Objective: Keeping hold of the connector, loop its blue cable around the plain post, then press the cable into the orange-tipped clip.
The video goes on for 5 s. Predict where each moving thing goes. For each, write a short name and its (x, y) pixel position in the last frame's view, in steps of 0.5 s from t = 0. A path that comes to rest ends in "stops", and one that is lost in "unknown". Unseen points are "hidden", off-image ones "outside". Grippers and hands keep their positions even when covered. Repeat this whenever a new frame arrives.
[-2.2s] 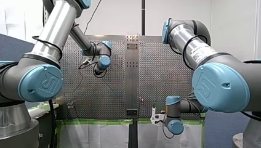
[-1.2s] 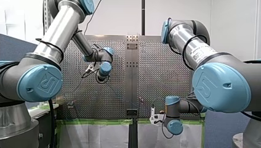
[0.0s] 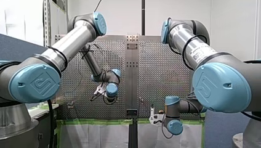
small cable connector: (161, 112) (160, 111) (159, 111) (158, 112) (158, 113) (157, 113) (157, 111) (157, 109) (157, 107) (159, 105) (160, 103)
robot's left gripper: (112, 99) (122, 109) (129, 112) (133, 113) (135, 112) (136, 112) (138, 111) (137, 107) (133, 101) (132, 103) (132, 101)
robot's right gripper: (162, 115) (161, 114) (159, 115) (159, 117) (158, 117) (158, 117) (159, 116) (158, 112) (158, 110) (160, 108) (162, 107)

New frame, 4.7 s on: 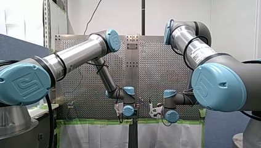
small cable connector: (159, 104) (161, 103) (163, 100) (164, 98) (166, 97) (167, 97) (167, 97) (166, 98) (166, 100) (165, 102) (165, 102)
robot's left gripper: (132, 102) (132, 100) (132, 96) (130, 97) (130, 97) (130, 99) (130, 98) (131, 99) (129, 108) (133, 103) (133, 102)
robot's right gripper: (161, 107) (162, 106) (164, 102) (166, 101) (168, 100) (168, 100) (168, 101) (168, 101) (168, 101) (167, 105) (167, 105)

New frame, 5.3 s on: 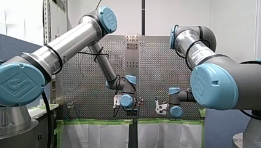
robot's right gripper: (167, 105) (166, 105) (165, 105) (165, 106) (165, 106) (165, 106) (165, 107) (164, 109) (164, 111) (163, 111) (161, 111)

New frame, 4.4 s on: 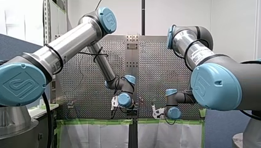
robot's left gripper: (132, 105) (131, 103) (132, 97) (133, 86) (129, 93) (128, 92) (127, 99) (126, 106) (125, 106) (128, 104) (129, 103)

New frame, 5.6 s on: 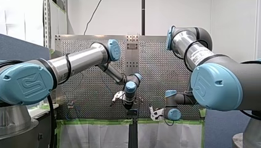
thin blue cable: (104, 82) (102, 85) (101, 87) (100, 89) stops
robot's left gripper: (129, 109) (124, 121) (123, 124) (122, 133) (123, 136) (125, 138) (125, 134) (125, 125) (126, 117) (127, 110) (129, 111)
robot's right gripper: (159, 112) (159, 112) (159, 112) (159, 112) (158, 112) (158, 112) (159, 112) (160, 112) (163, 112) (164, 111) (164, 110)

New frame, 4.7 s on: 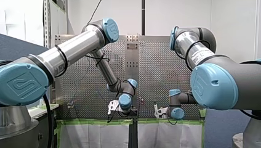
robot's left gripper: (127, 112) (130, 109) (132, 103) (132, 102) (132, 105) (130, 104) (130, 104) (129, 107) (129, 108) (131, 104) (131, 103)
robot's right gripper: (164, 111) (165, 110) (166, 109) (166, 109) (167, 109) (167, 108) (167, 108) (168, 110) (168, 108) (168, 105) (170, 102)

